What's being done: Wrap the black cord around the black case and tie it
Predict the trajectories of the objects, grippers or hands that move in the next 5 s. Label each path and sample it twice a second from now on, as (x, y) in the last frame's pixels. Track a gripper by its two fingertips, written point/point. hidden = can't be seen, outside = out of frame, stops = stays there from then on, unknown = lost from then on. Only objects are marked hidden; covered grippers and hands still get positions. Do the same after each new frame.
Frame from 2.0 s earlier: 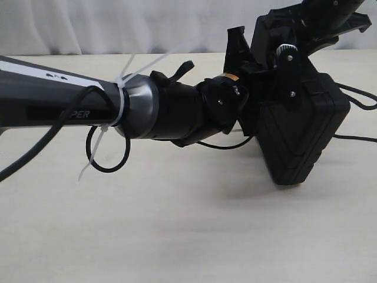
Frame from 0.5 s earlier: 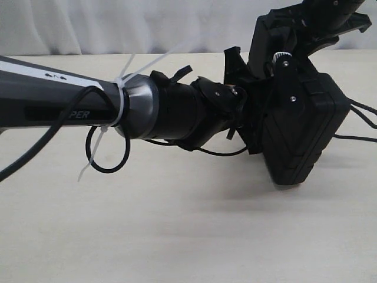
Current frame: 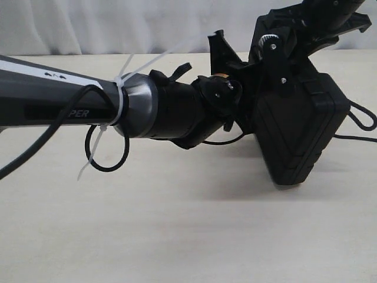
black case: (294, 116) (294, 116) (292, 116) (286, 118) (277, 122) (269, 125) (261, 131) (259, 134) stops
black cord: (333, 120) (333, 122) (329, 122) (320, 121) (310, 121) (299, 121) (287, 128) (284, 131) (287, 123) (290, 119) (290, 123)
robot's left gripper: (253, 73)/(254, 73) (265, 80)/(272, 99) (242, 69)/(254, 95) (195, 52)/(210, 80) (159, 63)/(175, 89) (168, 73)/(183, 98) (181, 82)/(194, 108) (219, 127)/(222, 156) (245, 121)/(249, 136) (270, 102)/(271, 104) (259, 96)/(264, 127)
robot's right gripper: (282, 58)/(296, 58) (282, 58)/(296, 58) (281, 60)/(294, 61) (246, 67)/(258, 71) (221, 101)/(228, 104) (199, 116)/(209, 119) (206, 91)/(227, 94) (252, 79)/(278, 75) (260, 89)/(285, 84) (262, 89)/(287, 84) (287, 79)/(314, 73)

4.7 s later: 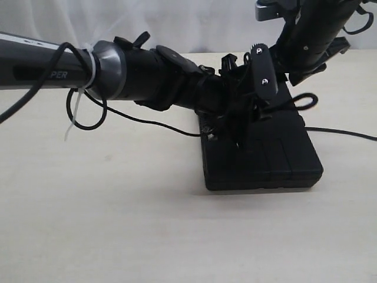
black cord: (292, 119) (289, 125) (288, 131) stops
robot's left gripper: (270, 107)/(272, 119) (247, 82)/(254, 112) (225, 80)/(235, 112) (190, 97)/(191, 99) (206, 121)/(206, 121) (207, 122)/(207, 122) (206, 121)/(206, 121) (204, 117)/(204, 117) stops
robot's right gripper: (267, 88)/(292, 82) (287, 79)/(314, 73) (285, 72)/(313, 67) (290, 92)/(293, 92) outside (374, 119)/outside outside (369, 127)/outside (336, 128)/(339, 129) (338, 124)/(340, 125) (326, 111)/(349, 120)

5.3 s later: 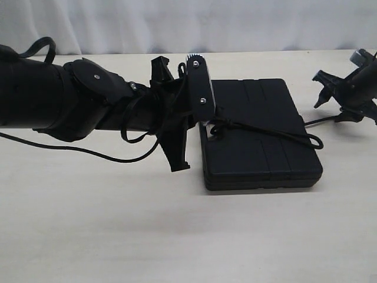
robot's left gripper: (203, 117)/(203, 117) (202, 115)/(202, 115) (202, 115)/(202, 115) (202, 115)/(202, 115) (203, 117)/(203, 117) (203, 117)/(203, 117) (203, 117)/(203, 117) (203, 117)/(203, 117) (215, 136)/(215, 136) (225, 119)/(225, 139) (252, 114)/(252, 133)
robot's right gripper: (314, 108)/(335, 123) (313, 118)/(315, 119) (314, 121)/(316, 121) (319, 135)/(321, 135) (315, 142)/(332, 142) (364, 126)/outside (360, 115)/(373, 130) (347, 118)/(349, 120) (325, 116)/(327, 117) (319, 113)/(321, 113) (324, 117)/(326, 117)

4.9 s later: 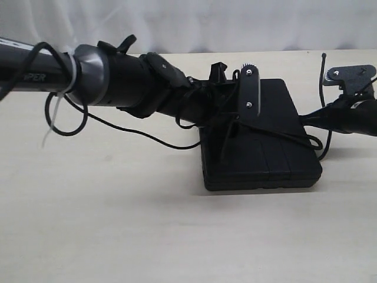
black cord: (283, 127) (283, 127) (283, 123) (282, 108) (265, 97) (265, 98) (267, 100) (269, 102) stops
robot's left gripper: (249, 115)/(249, 134) (253, 121)/(253, 136) (256, 117)/(256, 117) (235, 91)/(235, 91) (216, 87)/(216, 87) (218, 89)/(219, 90) (227, 106)/(227, 107) (232, 90)/(232, 90) (237, 106)/(238, 106) (230, 97)/(231, 97) (229, 90)/(229, 90)
robot's right gripper: (324, 117)/(326, 117) (324, 116)/(326, 116) (324, 116)/(326, 116) (329, 103)/(331, 103) (286, 113)/(287, 112) (285, 112)/(287, 111) (285, 109)/(287, 108) (285, 108)/(287, 106) (284, 103)/(286, 102) (290, 88)/(297, 84) (256, 116)/(269, 96)

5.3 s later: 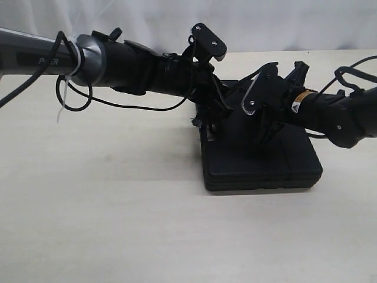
robot's left gripper: (229, 90)/(229, 90) (229, 90)/(229, 90) (236, 94)/(236, 94) (240, 97)/(240, 97) (239, 96)/(239, 96) (239, 96)/(239, 96) (239, 96)/(239, 96) (234, 91)/(234, 91) (233, 88)/(234, 89) (227, 80)/(227, 80) (235, 83)/(235, 83)
robot's right gripper: (247, 111)/(259, 91) (250, 101)/(256, 92) (258, 89)/(259, 87) (266, 94)/(267, 92) (322, 100)/(342, 96) (297, 109)/(308, 104) (303, 109)/(305, 108) (316, 123)/(318, 122) (318, 123)/(320, 123) (316, 134)/(319, 133) (315, 129)/(317, 128)

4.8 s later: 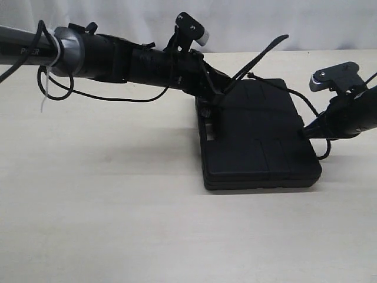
black cord: (273, 95) (274, 100) (275, 102) (276, 104) (277, 106) (277, 106) (277, 106) (277, 106) (277, 106) (277, 106) (276, 103)
robot's left gripper: (232, 81)/(232, 81) (242, 90)/(242, 90) (235, 87)/(237, 90) (248, 87)/(255, 109) (251, 99)/(254, 107) (249, 97)/(252, 105) (249, 82)/(252, 88) (254, 93)/(257, 108) (255, 86)/(259, 101) (249, 95)/(251, 101) (251, 91)/(252, 93)

